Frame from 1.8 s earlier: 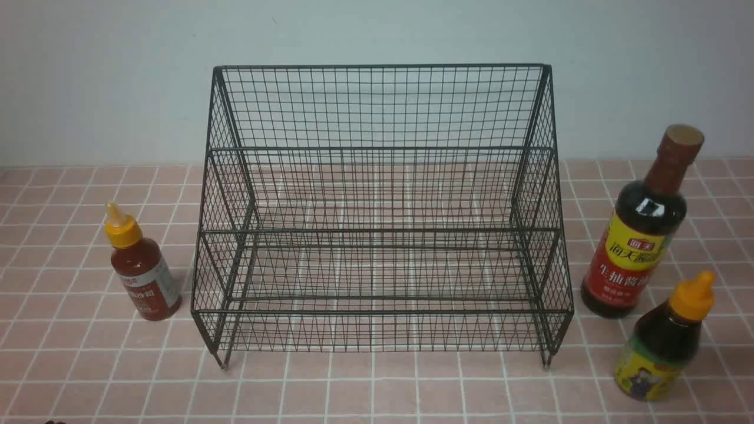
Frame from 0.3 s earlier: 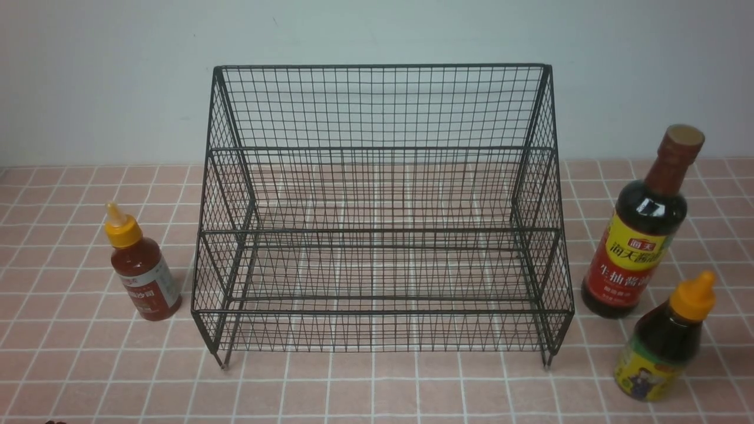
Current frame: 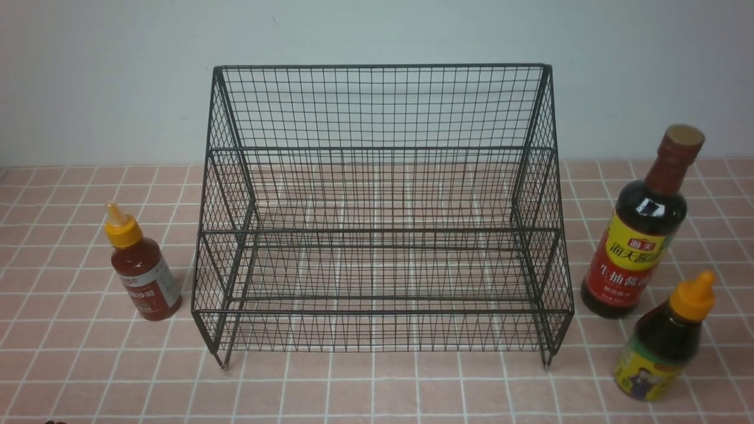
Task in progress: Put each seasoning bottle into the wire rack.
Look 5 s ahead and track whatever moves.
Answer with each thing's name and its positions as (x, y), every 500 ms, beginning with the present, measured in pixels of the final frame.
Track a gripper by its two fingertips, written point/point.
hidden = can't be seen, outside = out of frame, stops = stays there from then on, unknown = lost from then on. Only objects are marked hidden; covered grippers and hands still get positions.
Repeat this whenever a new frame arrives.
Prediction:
dark sauce squeeze bottle with orange cap: (662, 342) (662, 342) (664, 340) (682, 266) (583, 215) (496, 248) (486, 273) stops
robot's right gripper: outside (743, 220)/outside (650, 270)/(691, 267) (719, 168)/outside (559, 106)/(587, 94) (455, 168)/(478, 157) (455, 201)/(477, 191) (471, 163)/(512, 149) (694, 52)/outside (691, 107)/(748, 103) (648, 139)/(696, 139)

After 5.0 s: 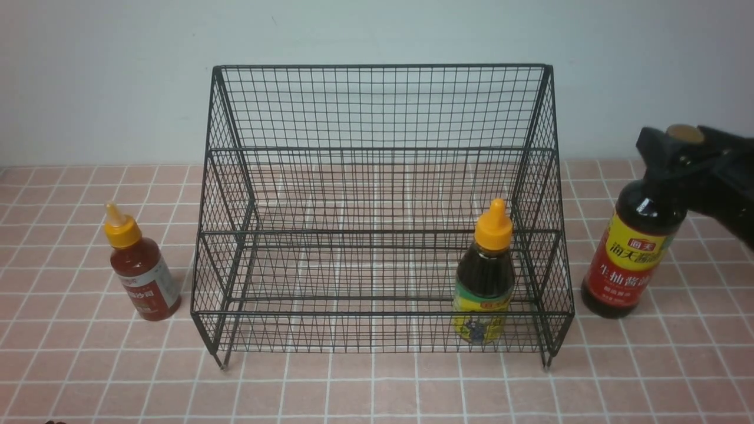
tall soy sauce bottle: (639, 230) (684, 121) (652, 58) (517, 78) (492, 141) (491, 147) (482, 183) (479, 194) (471, 196) stops
robot's right gripper: (648, 139)/(696, 139) (666, 111)/(698, 107) outside outside (464, 35)/(490, 27) (472, 47)/(498, 42) (463, 108)/(489, 102) (466, 110)/(497, 103) (489, 58)/(540, 50) outside outside

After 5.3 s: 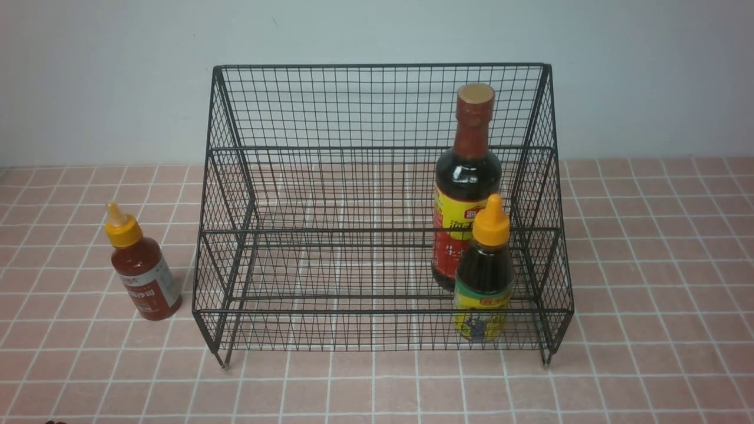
robot's left gripper: outside outside outside outside outside outside (52, 402)/(52, 402) outside (60, 193)/(72, 193) (66, 188)/(122, 178) (106, 222)/(145, 216)

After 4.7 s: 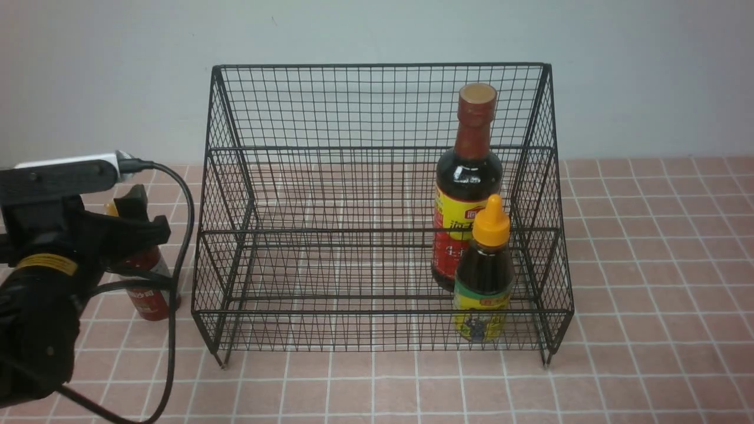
red sauce squeeze bottle with yellow cap: (141, 269) (132, 258) (159, 184) (211, 165) (275, 231) (270, 253) (259, 263) (264, 271) (270, 279) stops
robot's left gripper: (87, 199)/(141, 192) (107, 213)/(135, 209) (43, 74)/(81, 75) (215, 104)/(248, 111) (269, 168)/(298, 175) (250, 188)/(279, 191) (243, 201)/(271, 202) (250, 218)/(292, 221) (210, 133)/(235, 137) (142, 108)/(142, 108) outside

